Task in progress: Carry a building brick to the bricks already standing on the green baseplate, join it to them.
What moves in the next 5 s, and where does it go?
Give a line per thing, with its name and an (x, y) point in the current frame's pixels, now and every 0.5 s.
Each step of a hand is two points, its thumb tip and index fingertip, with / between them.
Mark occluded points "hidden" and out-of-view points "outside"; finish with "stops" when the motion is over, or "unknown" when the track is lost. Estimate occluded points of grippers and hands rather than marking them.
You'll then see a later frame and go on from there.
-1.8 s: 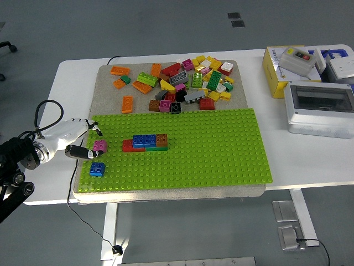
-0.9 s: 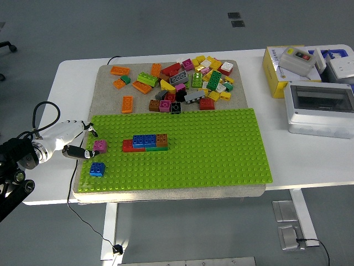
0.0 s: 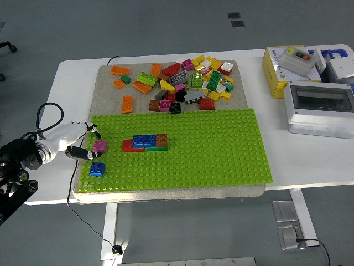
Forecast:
pink square brick: (100, 146) (100, 146) (100, 146) (100, 147) (100, 146) (103, 142) (119, 133) (127, 139) (125, 141) stops
white robot hand: (102, 154)/(101, 138) (100, 152)/(100, 140) (102, 152)/(101, 140) (102, 153)/(101, 140) (102, 152)/(101, 140) (105, 148)/(105, 135) (120, 139)/(121, 125) (128, 144)/(129, 131) (126, 147)/(126, 134) stops

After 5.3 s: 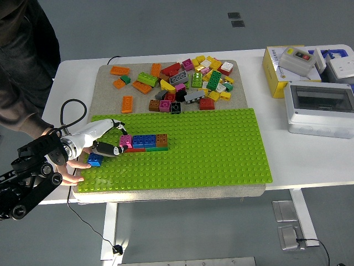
blue square brick: (95, 160) (98, 155) (98, 155) (98, 155) (98, 155) (98, 155) (97, 155) (96, 155) (90, 117) (109, 95) (108, 99)
small red brick: (174, 74) (174, 74) (174, 74) (170, 63) (131, 22) (72, 46) (72, 90) (99, 139) (91, 104) (114, 89) (122, 93)
long orange brick: (155, 71) (155, 71) (155, 71) hidden (155, 71) (155, 71) (155, 71) (155, 71) (155, 71) (143, 64) (96, 37)
white robot hand: (128, 147)/(127, 135) (128, 147)/(127, 135) (127, 147)/(126, 135) (128, 148)/(127, 134) (130, 149)/(131, 133) (128, 147)/(128, 125) (128, 146)/(125, 125) (131, 147)/(123, 133) (131, 152)/(123, 139) stops
human hand on the left: (91, 152)/(90, 166) (103, 113)/(104, 128) (137, 46)/(140, 55) (165, 58)/(169, 66) (126, 21)/(129, 30) (67, 41)/(74, 53) (66, 85)/(73, 102) (91, 140)/(98, 160) (88, 99)/(92, 109) (104, 74)/(111, 84) (86, 33)/(97, 53)
human hand on the right: outside outside outside (128, 11)/(134, 12) (130, 7)/(140, 13) (66, 37)/(75, 42) (59, 43)/(65, 46) (76, 32)/(81, 34) (107, 38)/(111, 40) (137, 63)/(151, 65) (92, 33)/(104, 42)

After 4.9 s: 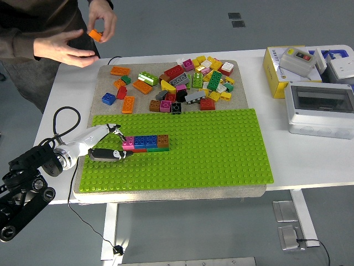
long orange brick: (95, 35) (101, 44) (151, 64) stops
long dark green brick: (214, 80) (214, 80) (196, 74) (121, 59) (108, 117) (105, 129) stops
white robot hand: (133, 153)/(126, 141) (128, 143)/(119, 132) (110, 134)/(102, 125) (111, 133)/(107, 124) (110, 134)/(106, 126) (110, 143)/(106, 136) (107, 146)/(105, 132) (103, 136)/(100, 122) (101, 134)/(99, 120) (96, 135)/(99, 119) (98, 132)/(106, 116)
human hand on the left: (83, 31)/(95, 53) (98, 40)/(106, 51) (143, 54)/(148, 60) (107, 47)/(112, 56) (52, 65)/(49, 75) outside outside outside outside outside outside
human hand on the right: (89, 32)/(102, 40) (104, 35)/(113, 48) (190, 62)/(203, 64) (121, 42)/(122, 49) (82, 23)/(86, 28) outside outside outside outside outside outside

